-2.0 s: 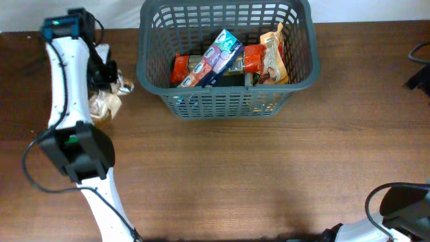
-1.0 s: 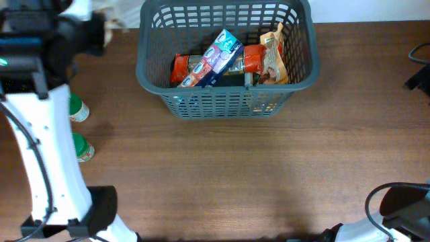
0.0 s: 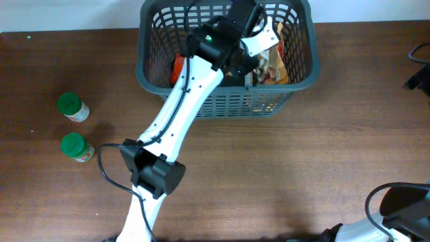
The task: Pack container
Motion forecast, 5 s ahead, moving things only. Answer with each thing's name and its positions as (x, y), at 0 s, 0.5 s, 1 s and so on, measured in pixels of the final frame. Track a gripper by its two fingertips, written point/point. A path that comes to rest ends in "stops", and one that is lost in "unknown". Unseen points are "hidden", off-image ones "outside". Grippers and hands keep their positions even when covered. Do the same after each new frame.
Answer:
beige and brown snack bag: (254, 67) (236, 75) stops
green-lidded jar with white label: (73, 108) (73, 108) (73, 108) (73, 108) (73, 108) (75, 109) (71, 90) (107, 42) (171, 19) hidden (210, 91)
robot's left gripper: (243, 53)/(248, 61) (155, 26)/(191, 46) (36, 82)/(76, 70) (54, 121)/(82, 104) (73, 116)/(95, 106) (73, 120)/(89, 113) (69, 118)/(87, 111) (79, 17)/(106, 19) (201, 32)/(220, 46) (205, 59)/(232, 80) (25, 41)/(80, 35)

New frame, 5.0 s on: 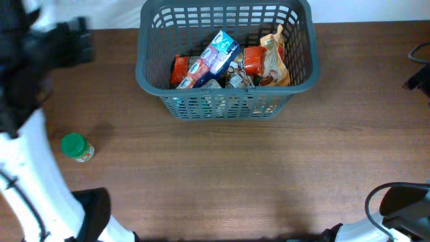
green-lidded jar with green and red label: (77, 147) (77, 147) (77, 147) (77, 147) (81, 146) (98, 31) (153, 48) (208, 66) (230, 73) stops
robot's left gripper: (25, 41)/(80, 35) (54, 125)/(82, 112) (70, 158)/(96, 145) (72, 165)/(96, 152) (79, 160)/(96, 150) (89, 40)/(111, 42) (235, 22)/(243, 45) (230, 34)/(249, 61) outside/(137, 8) (42, 41)/(86, 35) (43, 42)/(87, 35)
robot's right gripper: (407, 87)/outside (407, 87)/outside (407, 87)/outside (407, 87)/outside (407, 87)/outside (407, 87)/outside (407, 87)/outside (407, 87)/outside (407, 87)/outside (372, 77)/(405, 100) (344, 88)/(389, 100)

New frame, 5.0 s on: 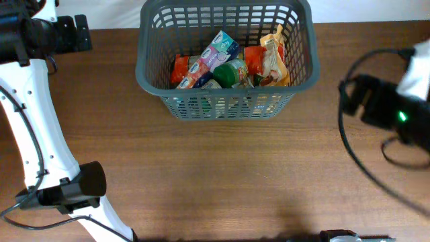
robot's left gripper: (43, 42)/(87, 35) (42, 42)/(86, 35) (42, 42)/(86, 35) (42, 42)/(86, 35) (42, 42)/(86, 35) (48, 58)/(91, 52) (25, 51)/(84, 44) (112, 142)/(150, 143) (119, 151)/(154, 153) stops
robot's right gripper: (344, 88)/(389, 100) (376, 103)/(424, 113) (323, 149)/(356, 157) (319, 147)/(351, 155) stops

